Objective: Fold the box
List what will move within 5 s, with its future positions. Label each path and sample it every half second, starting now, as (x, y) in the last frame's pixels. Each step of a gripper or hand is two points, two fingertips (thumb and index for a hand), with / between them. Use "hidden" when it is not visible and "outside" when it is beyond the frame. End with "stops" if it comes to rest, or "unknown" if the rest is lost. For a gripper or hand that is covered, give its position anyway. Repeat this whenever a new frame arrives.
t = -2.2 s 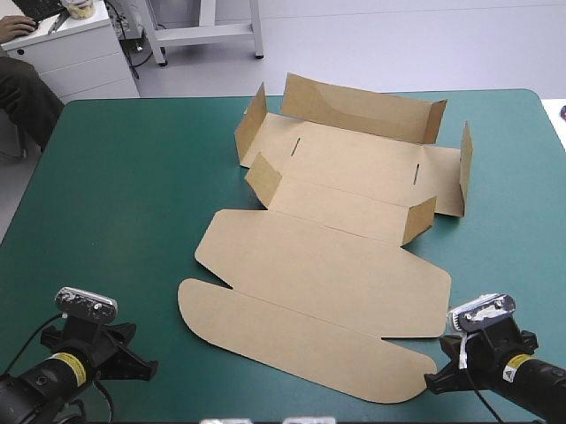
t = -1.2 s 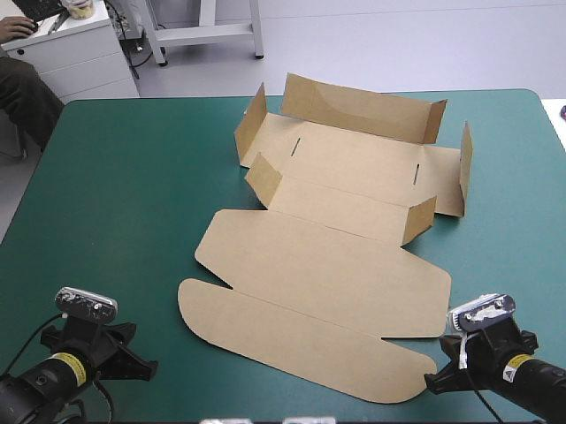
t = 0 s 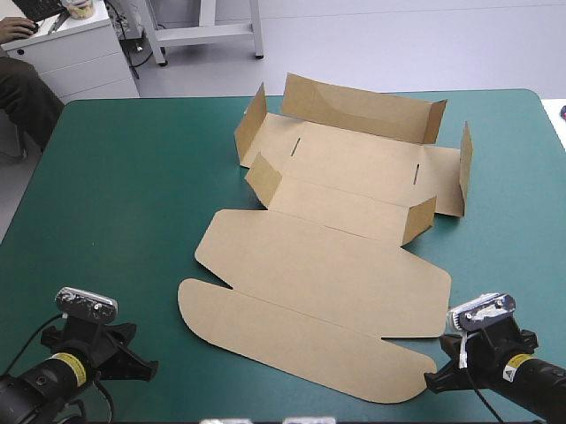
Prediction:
brown cardboard box: (332, 243) (332, 243) (332, 243) (332, 243) (332, 243) (332, 243) (332, 243) (332, 244) (348, 240) (349, 233) (340, 227)
left gripper: (134, 327)/(157, 364) (134, 327)/(157, 364) (134, 327)/(157, 364) (134, 327)/(157, 364) (134, 327)/(157, 364) (134, 327)/(157, 364) (134, 327)/(157, 364) (134, 327)/(157, 364) (129, 310)/(150, 351) (119, 295)/(138, 340) (109, 283)/(126, 332)
right gripper: (440, 338)/(425, 376) (440, 338)/(425, 376) (431, 342)/(425, 375) (426, 329)/(429, 348) (421, 284)/(423, 296) (410, 226)/(410, 239) (407, 205)/(407, 216) (410, 208)/(410, 214) (405, 178)/(407, 182) (381, 151)/(384, 155) (350, 134)/(353, 138)

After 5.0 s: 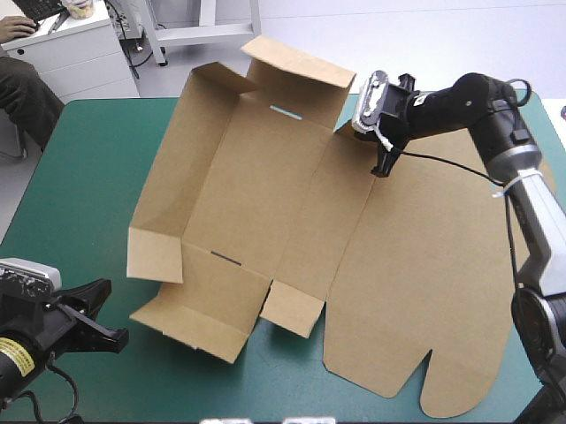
brown cardboard box: (342, 225) (305, 257) (304, 264) (306, 269) stops
left gripper: (109, 284)/(126, 332) (106, 281)/(125, 330) (106, 281)/(124, 330) (103, 279)/(123, 328) (109, 269)/(132, 315) (129, 250)/(155, 287) (133, 238)/(152, 263) (137, 225)/(149, 239) (135, 217)/(143, 224) (121, 220)/(131, 231) (107, 222)/(119, 239)
right gripper: (353, 132)/(356, 136) (304, 172)/(305, 176) (299, 174)/(299, 183) (328, 161)/(320, 182) (380, 150)/(364, 178) (421, 163)/(401, 185) (436, 218)/(417, 245) (452, 274)/(433, 306) (462, 313)/(443, 348) (461, 313)/(440, 347) (459, 314)/(437, 345)

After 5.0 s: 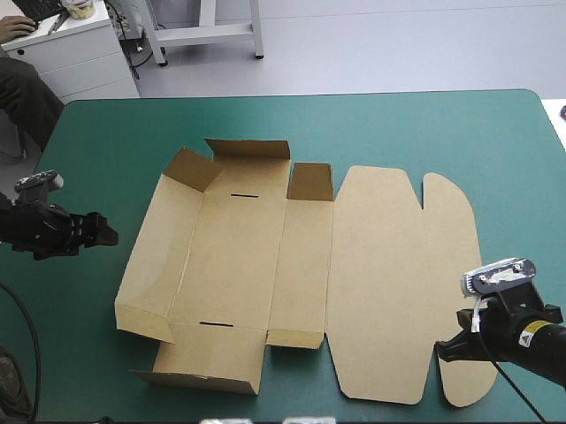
brown cardboard box: (306, 269) (308, 269) (309, 269) (316, 269) (331, 267) (346, 265) (337, 272) (321, 281) (311, 288) stops
left gripper: (106, 223)/(118, 239) (127, 244)/(138, 257) (149, 265)/(158, 275) (175, 261)/(182, 268) (209, 215)/(214, 221) (243, 169)/(246, 174) (246, 170)/(249, 175) (240, 184)/(243, 190) (239, 193)/(241, 199) stops
right gripper: (459, 314)/(437, 345) (457, 313)/(436, 345) (456, 313)/(436, 344) (457, 308)/(438, 340) (465, 295)/(444, 332) (472, 283)/(450, 324) (472, 278)/(450, 320) (469, 275)/(449, 316) (466, 272)/(447, 313) (460, 250)/(453, 290) (446, 186)/(452, 214)

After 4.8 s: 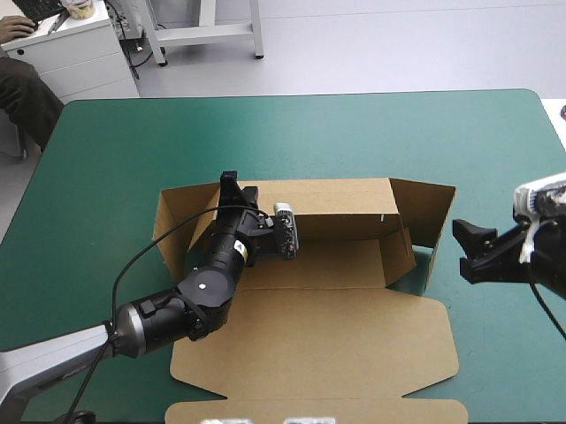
brown cardboard box: (310, 291) (310, 291) (310, 291) (310, 291) (304, 290) (300, 290) (300, 290) (299, 290) (296, 292) (296, 292) (312, 286)
left gripper: (241, 196)/(243, 202) (241, 196)/(243, 202) (241, 196)/(243, 202) (241, 196)/(242, 202) (237, 195)/(239, 202) (236, 195)/(238, 201) (236, 195)/(238, 201) (237, 195)/(239, 201) (236, 196)/(237, 202) (237, 197)/(240, 207) (251, 198)/(259, 223)
right gripper: (454, 223)/(462, 261) (427, 146)/(431, 171) (403, 127)/(405, 151) (405, 157)/(406, 173) (414, 191)/(415, 207) (404, 228)/(407, 239) (384, 243)/(387, 252) (357, 246)/(361, 254) (362, 235)/(366, 242) (374, 223)/(378, 228) (386, 216)/(390, 218)

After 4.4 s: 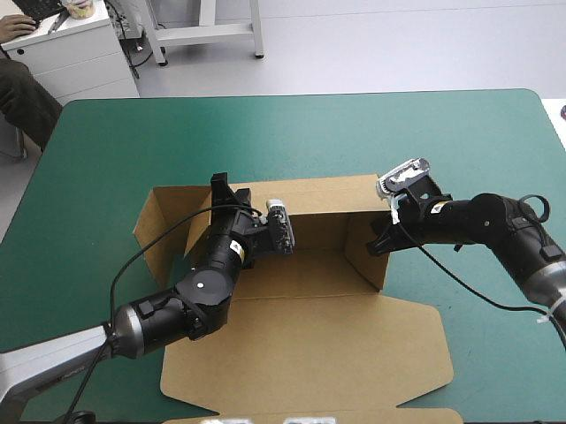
brown cardboard box: (293, 293) (309, 287) (325, 281) (337, 276) (338, 279) (338, 282) (335, 282) (324, 286) (323, 295) (317, 302) (317, 302)
left gripper: (234, 197)/(236, 203) (248, 198)/(255, 219) (262, 198)/(273, 235) (275, 197)/(292, 257) (213, 151)/(255, 224) (109, 190)/(143, 228) (101, 234)/(131, 265) (107, 251)/(137, 283) stops
right gripper: (371, 224)/(375, 230) (384, 217)/(387, 220) (396, 210)/(400, 210) (405, 205)/(409, 203) (405, 207)/(409, 205) (406, 209)/(410, 207) (405, 209)/(410, 208) (405, 211)/(409, 210) (397, 219)/(403, 218) (379, 230)/(388, 229) (389, 218)/(397, 225)
human hand: (28, 19)/(37, 23) (28, 20)/(37, 25) (27, 21)/(37, 26) (27, 22)/(36, 27) (19, 11)/(25, 6) (19, 7)/(28, 0) stops

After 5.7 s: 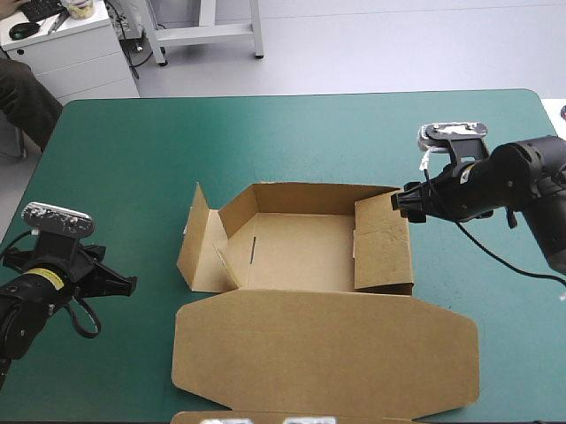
brown cardboard box: (317, 302) (317, 302) (317, 302) (315, 304) (333, 295) (371, 272) (359, 247) (355, 245) (349, 244) (342, 239) (333, 231)
left gripper: (104, 248)/(135, 280) (103, 252)/(135, 283) (103, 252)/(135, 283) (103, 251)/(135, 282) (101, 250)/(134, 281) (98, 249)/(132, 277) (118, 244)/(150, 265) (182, 229)/(203, 243) (192, 223)/(197, 231) (190, 210)/(196, 218) (188, 198)/(194, 207)
right gripper: (402, 202)/(409, 218) (386, 223)/(394, 225) (379, 232)/(409, 229) (387, 234)/(403, 232) (402, 213)/(410, 211) (426, 165)/(432, 162) (446, 145)/(452, 140) (444, 143)/(451, 138) (441, 140)/(447, 136) (433, 137)/(440, 132) (416, 131)/(422, 126)

